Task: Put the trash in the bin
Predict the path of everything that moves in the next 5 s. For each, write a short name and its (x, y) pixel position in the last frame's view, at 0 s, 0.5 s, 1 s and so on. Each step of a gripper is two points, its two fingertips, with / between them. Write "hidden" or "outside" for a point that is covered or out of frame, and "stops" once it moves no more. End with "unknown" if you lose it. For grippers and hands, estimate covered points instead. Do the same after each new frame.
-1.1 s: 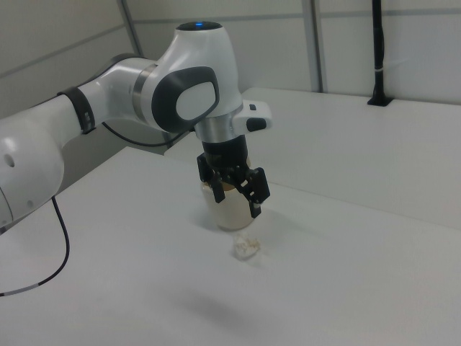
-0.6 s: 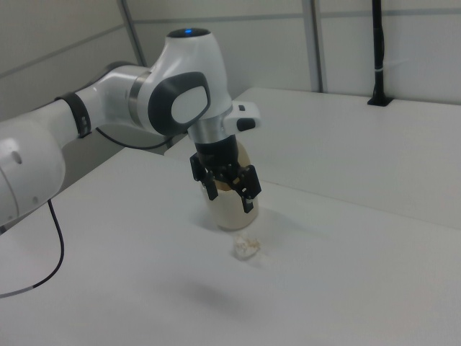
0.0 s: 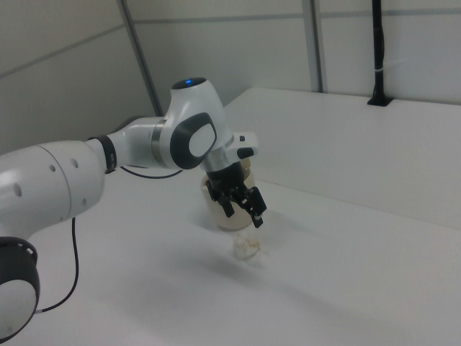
crumpled white paper: (246, 247) (246, 247) (246, 247) (246, 247) (242, 229) (237, 201) (232, 173) hidden hidden hidden hidden
gripper: (258, 224)/(232, 215) (259, 239)/(235, 231) (250, 248)/(227, 240) (258, 252)/(237, 245) (254, 247)/(246, 244) (264, 208)/(259, 205) (246, 172)/(241, 168) (228, 175)/(222, 170) (236, 180)/(220, 167) (234, 204)/(213, 192) (231, 213)/(205, 204)

